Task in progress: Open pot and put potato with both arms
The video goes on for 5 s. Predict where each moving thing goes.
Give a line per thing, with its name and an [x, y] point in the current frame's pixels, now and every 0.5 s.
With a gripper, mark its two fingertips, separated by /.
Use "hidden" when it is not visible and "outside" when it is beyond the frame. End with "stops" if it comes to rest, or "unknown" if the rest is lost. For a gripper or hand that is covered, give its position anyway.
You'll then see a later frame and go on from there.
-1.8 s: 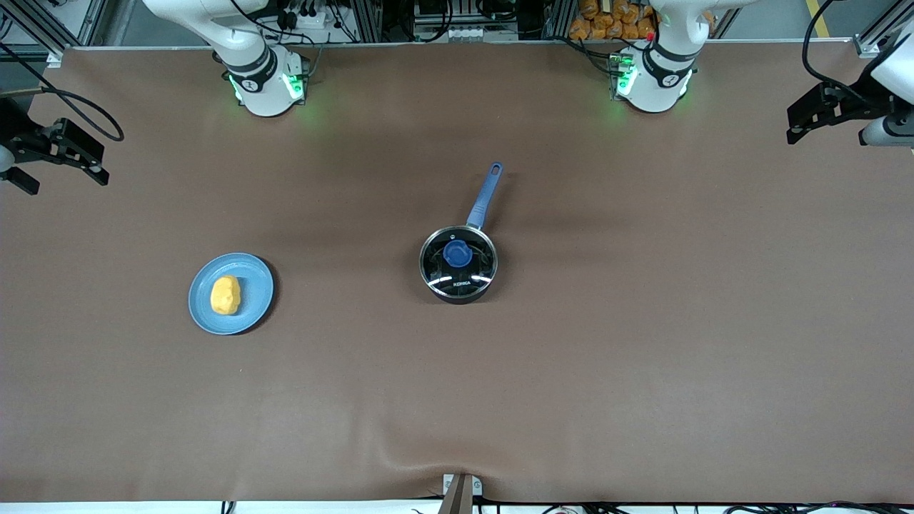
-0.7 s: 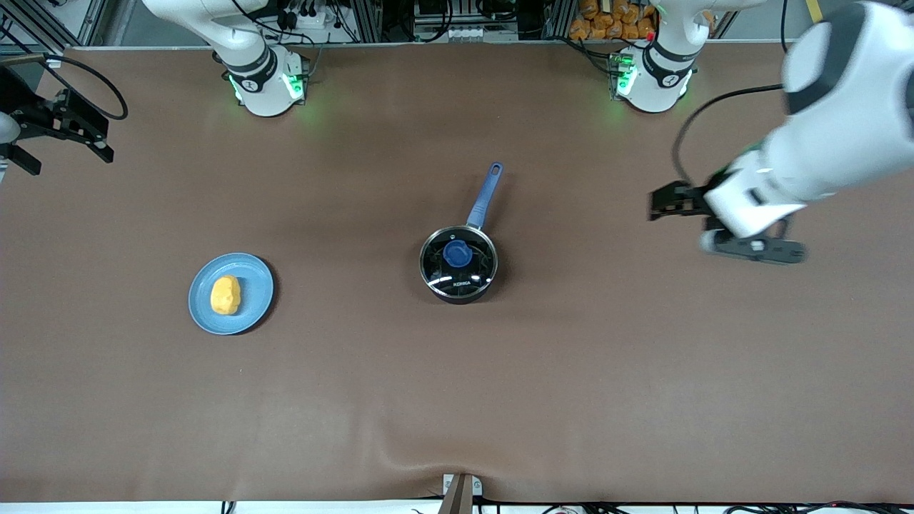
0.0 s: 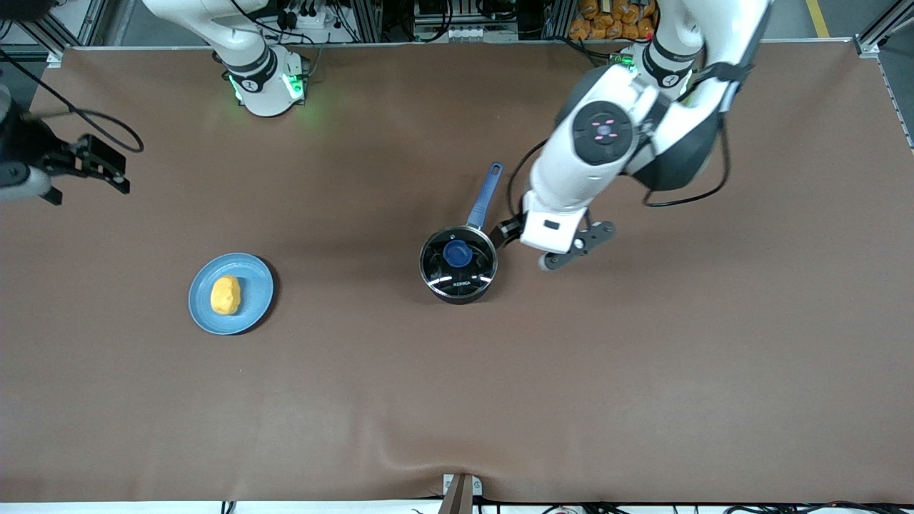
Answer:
yellow potato: [224, 296] [224, 296] [224, 296] [224, 296] [224, 296] [224, 296] [221, 297] [208, 297] [173, 292] [159, 291] [246, 288]
glass lid with blue knob: [458, 261] [458, 261] [458, 261] [458, 261] [458, 261] [458, 261] [458, 261] [461, 266] [474, 283] [537, 283] [639, 270]
robot's left gripper: [503, 243]/[543, 221] [469, 264]/[503, 240] [441, 267]/[475, 246] [437, 264]/[470, 241] [440, 266]/[472, 244] [440, 266]/[473, 244] [443, 266]/[472, 246] [446, 264]/[466, 250] [458, 282]/[479, 267] [527, 284]/[551, 268] [628, 271]/[657, 260]
robot's right gripper: [64, 200]/[126, 189] [103, 270]/[157, 262] [140, 282]/[184, 279] [185, 296]/[224, 293] [205, 293]/[242, 290] [200, 297]/[237, 295] [213, 298]/[234, 297] [202, 299]/[224, 297] [167, 294]/[191, 291] [153, 295]/[177, 291] [237, 290]/[263, 289]

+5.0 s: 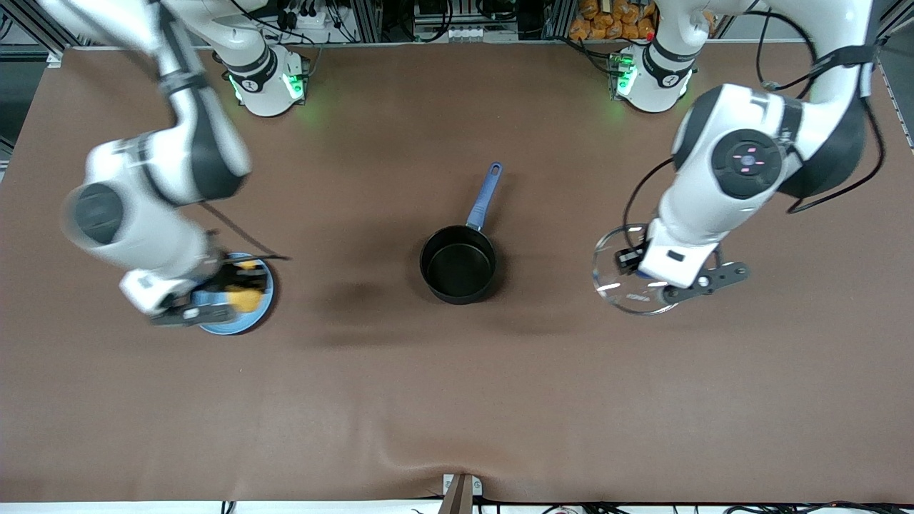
yellow potato: [246, 288] [334, 283] [422, 278] hidden hidden hidden [448, 276] stops
glass lid with blue knob: [638, 270] [657, 270] [675, 270] [678, 271] [671, 273] stops
robot's left gripper: [628, 271]/[657, 260] [671, 273]/[699, 266] [687, 271]/[713, 267] [669, 272]/[693, 270] [660, 273]/[683, 271] [666, 279]/[705, 276] [739, 258]/[791, 251] [751, 226]/[809, 220] [747, 186]/[805, 181] [731, 170]/[790, 168] [721, 170]/[780, 168]
robot's right gripper: [236, 290]/[262, 289] [373, 257]/[399, 260] [440, 270]/[464, 272] [452, 277]/[474, 277] [442, 275]/[464, 275] [440, 275]/[461, 275] [438, 275]/[465, 275] [430, 275]/[461, 276] [374, 248]/[411, 248] [180, 220]/[227, 216] [73, 226]/[131, 221]

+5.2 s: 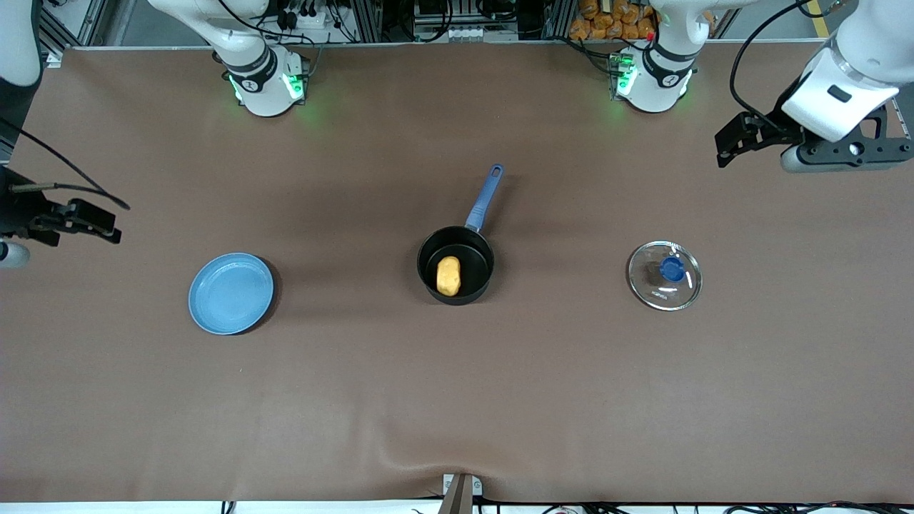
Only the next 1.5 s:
robot's left gripper: [721, 164]/[780, 162] [728, 155]/[786, 151] [738, 159]/[796, 157] [751, 174]/[810, 172]
robot's right gripper: [60, 240]/[117, 237] [41, 234]/[103, 230] [26, 206]/[90, 201] [30, 207]/[92, 201]

